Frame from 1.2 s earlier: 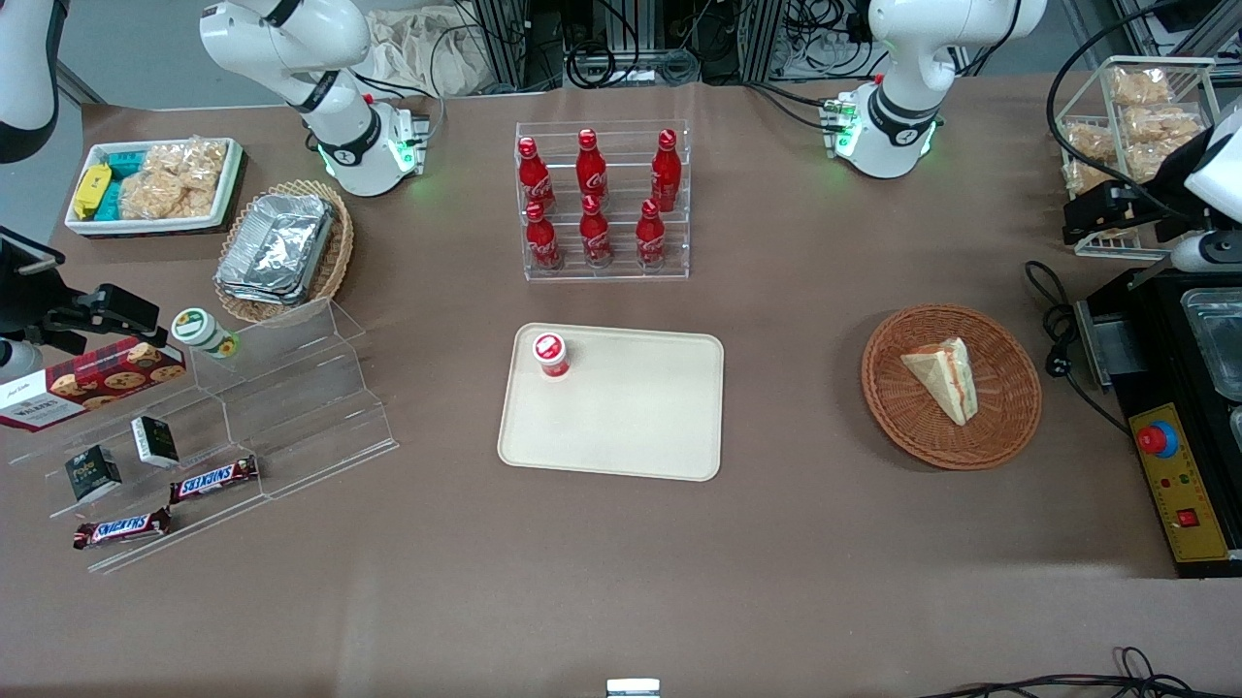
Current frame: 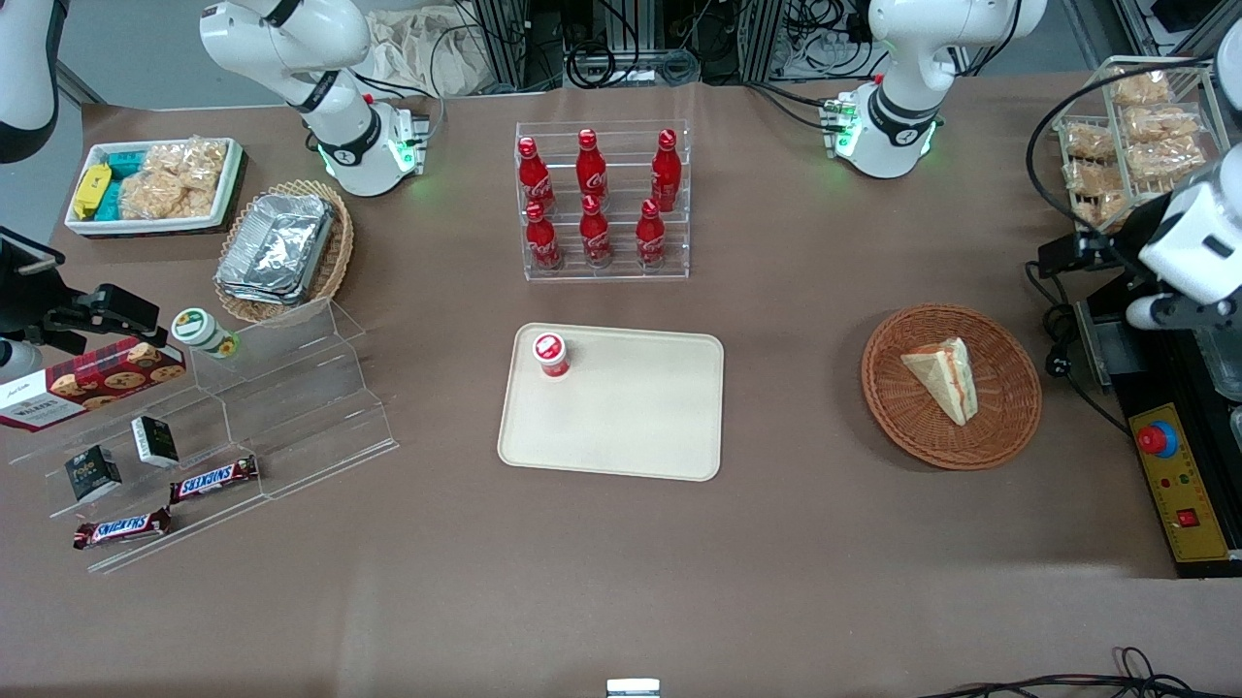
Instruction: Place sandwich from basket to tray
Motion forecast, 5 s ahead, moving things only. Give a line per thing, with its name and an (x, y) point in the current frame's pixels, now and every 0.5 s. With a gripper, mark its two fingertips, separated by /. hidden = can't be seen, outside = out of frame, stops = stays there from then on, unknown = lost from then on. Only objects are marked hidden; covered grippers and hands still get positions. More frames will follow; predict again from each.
wrapped triangular sandwich: (943, 376) (943, 376) (943, 376) (943, 376) (943, 376) (942, 376) (916, 379) (890, 382) (871, 384) hidden hidden
gripper: (1042, 281)/(1119, 278) (1011, 332)/(1079, 320) (976, 354)/(1035, 340) (946, 366)/(998, 351) (937, 383)/(986, 366) (934, 383)/(969, 368) (941, 385)/(958, 377) (924, 387)/(944, 379) (834, 378)/(855, 372) (737, 375)/(759, 370) (673, 378)/(693, 377)

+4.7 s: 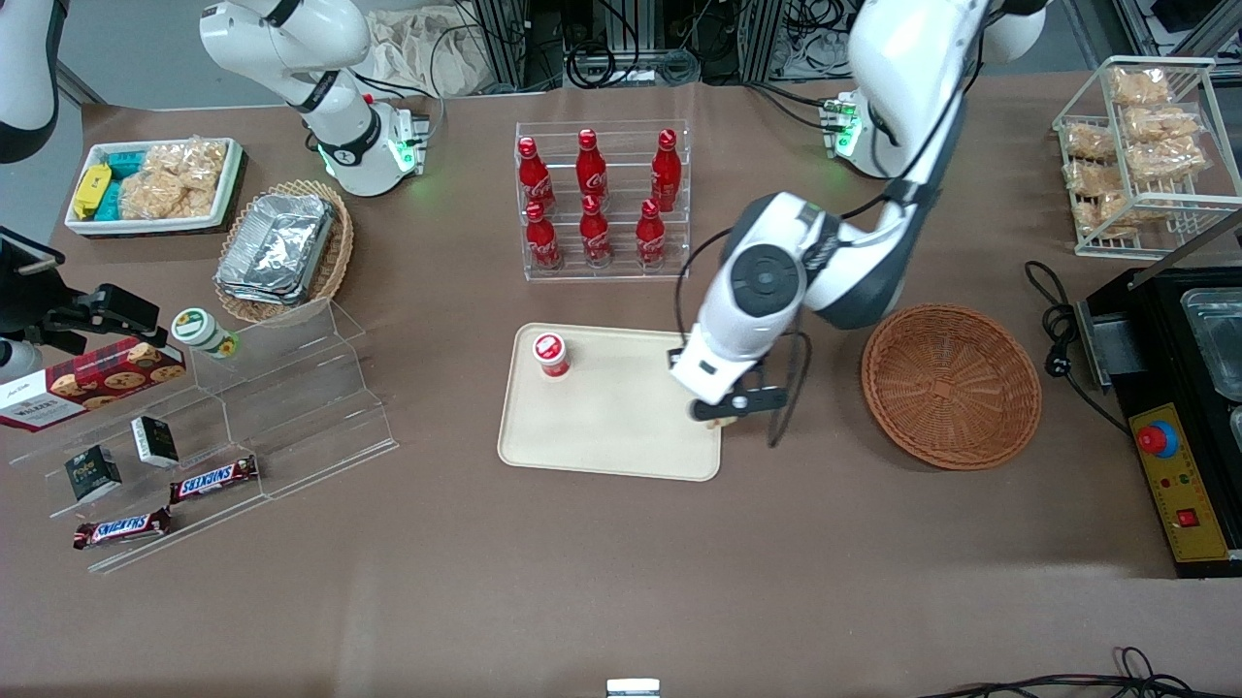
gripper: (695, 378)/(717, 375) (687, 365)/(707, 366) (687, 372)/(706, 374) (684, 392)/(704, 394) (663, 396)/(714, 400) (692, 392)/(754, 385) (775, 381)/(841, 363) (863, 339)/(932, 317) (990, 285)/(1063, 269) (1053, 215)/(1132, 206) (1066, 207)/(1147, 199)

